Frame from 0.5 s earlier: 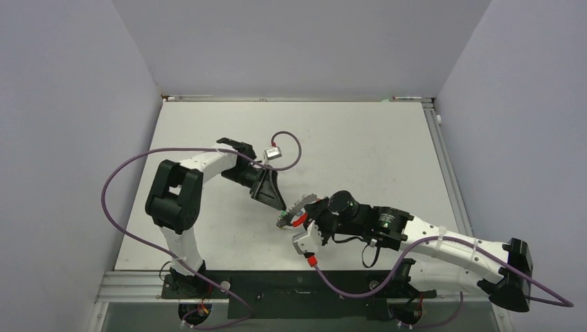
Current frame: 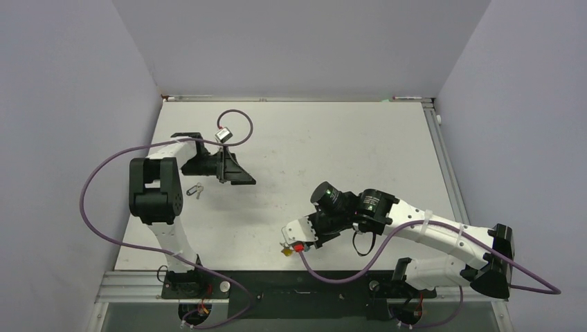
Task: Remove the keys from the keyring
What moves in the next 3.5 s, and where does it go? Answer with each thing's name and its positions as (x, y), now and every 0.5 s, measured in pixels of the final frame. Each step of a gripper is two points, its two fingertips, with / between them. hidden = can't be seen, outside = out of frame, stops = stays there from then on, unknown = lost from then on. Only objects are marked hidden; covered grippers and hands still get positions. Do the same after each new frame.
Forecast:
red-handled metal keyring with tagged keys: (295, 244) (297, 243) (299, 243) (311, 265) (307, 232) (309, 218) (310, 201) (310, 200)
robot's left gripper: (256, 181)/(252, 177) (262, 186)/(259, 176) (250, 187)/(268, 189) (237, 181)/(258, 186) (229, 179)/(251, 182) (222, 177)/(244, 177) (215, 173)/(238, 173) (208, 156)/(232, 158)
robot's right gripper: (312, 234)/(310, 231) (314, 234)/(313, 231) (314, 239)/(313, 236) (321, 257)/(319, 254) (314, 222)/(312, 220) (315, 209)/(313, 206) (314, 192)/(311, 179) (331, 160)/(339, 143)

